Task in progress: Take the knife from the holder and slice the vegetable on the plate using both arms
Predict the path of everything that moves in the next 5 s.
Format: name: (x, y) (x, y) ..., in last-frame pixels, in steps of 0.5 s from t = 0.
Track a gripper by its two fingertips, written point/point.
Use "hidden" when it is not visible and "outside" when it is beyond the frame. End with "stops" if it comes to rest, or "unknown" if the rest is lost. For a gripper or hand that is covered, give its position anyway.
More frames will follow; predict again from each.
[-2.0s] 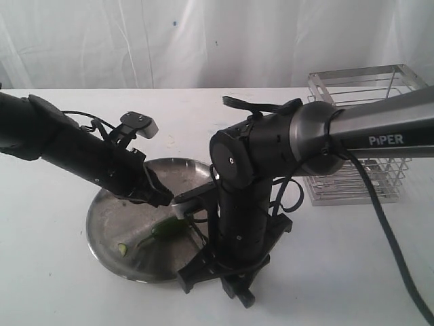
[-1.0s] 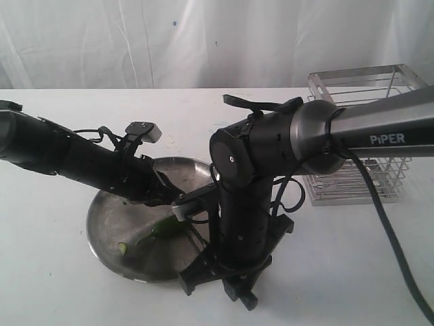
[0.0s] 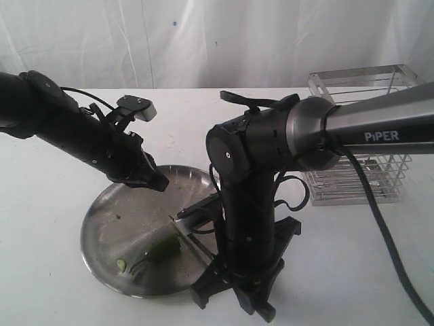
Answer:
black knife: (221, 268) (217, 243) (220, 227) (228, 222) (235, 216) (237, 215) (216, 229) (199, 240) (194, 245) (193, 249) (193, 248)
green cucumber with stem: (160, 251) (160, 249) (160, 248) (160, 239) (160, 231) (159, 224) stops
robot's left gripper: (167, 187)/(168, 187) (165, 174)/(166, 175) (150, 238)/(152, 240) (152, 236)/(161, 262) (154, 218)/(162, 235) (152, 215)/(167, 241) (158, 177)/(160, 181) (162, 161)/(163, 162) (168, 187)/(169, 187) (168, 193)/(169, 193) (168, 197)/(170, 197)
robot's right gripper: (248, 315)/(259, 306) (240, 287)/(252, 278) (254, 261)/(266, 253) (267, 247)/(279, 238) (267, 247)/(278, 238) (263, 251)/(275, 242) (237, 279)/(250, 271) (206, 288)/(220, 281) (202, 292)/(216, 286) (203, 298)/(216, 292) (200, 295)/(214, 289)

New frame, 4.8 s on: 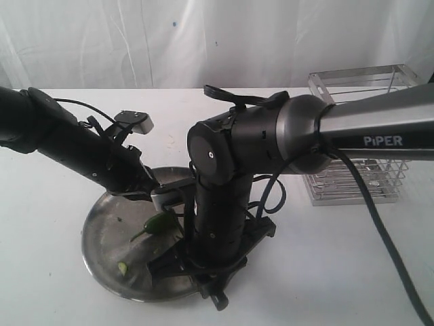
black knife: (193, 249) (194, 248) (206, 255) (215, 261) (219, 266) (220, 266) (222, 263) (230, 253) (235, 233) (246, 198) (266, 153)
green cucumber with stem: (159, 224) (161, 225) (170, 232) (177, 238) (177, 242) stops
cucumber slices: hidden hidden hidden (199, 225) (200, 227) (200, 228) (201, 227) (204, 223) (215, 209) (221, 201) (222, 201)
robot's left gripper: (167, 199)/(168, 199) (169, 213)/(170, 213) (169, 214)/(171, 214) (172, 216)/(173, 216) (183, 193)/(185, 193) (186, 208)/(187, 208) (188, 217)/(190, 217) (189, 222)/(190, 221) (189, 171)/(190, 171) (135, 147)/(137, 147) (20, 130)/(23, 130)
robot's right gripper: (201, 296)/(214, 290) (201, 295)/(215, 289) (214, 304)/(227, 297) (238, 313)/(250, 304) (243, 317)/(255, 308) (242, 316)/(253, 307) (241, 315)/(252, 306) (266, 292)/(276, 280) (277, 277)/(285, 266) (273, 229)/(282, 218) (285, 208)/(294, 201)

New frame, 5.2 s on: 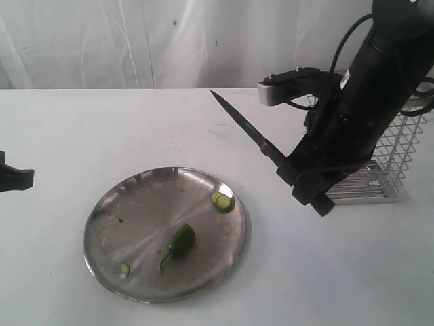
black knife: (270, 151) (260, 166) (207, 192) (199, 203) (195, 208) stops
robot's left gripper: outside/(3, 160) (65, 183)/(67, 184) (90, 186)/(92, 188) (95, 180)/(97, 181) (95, 180)/(97, 181) (95, 180)/(97, 181) (95, 180)/(97, 181) (95, 180)/(97, 181) (95, 180)/(97, 181) (95, 180)/(97, 181) outside
robot's right gripper: (297, 202)/(307, 196) (276, 213)/(285, 210) (216, 238)/(223, 236) (220, 174)/(224, 172) outside outside outside outside outside outside outside

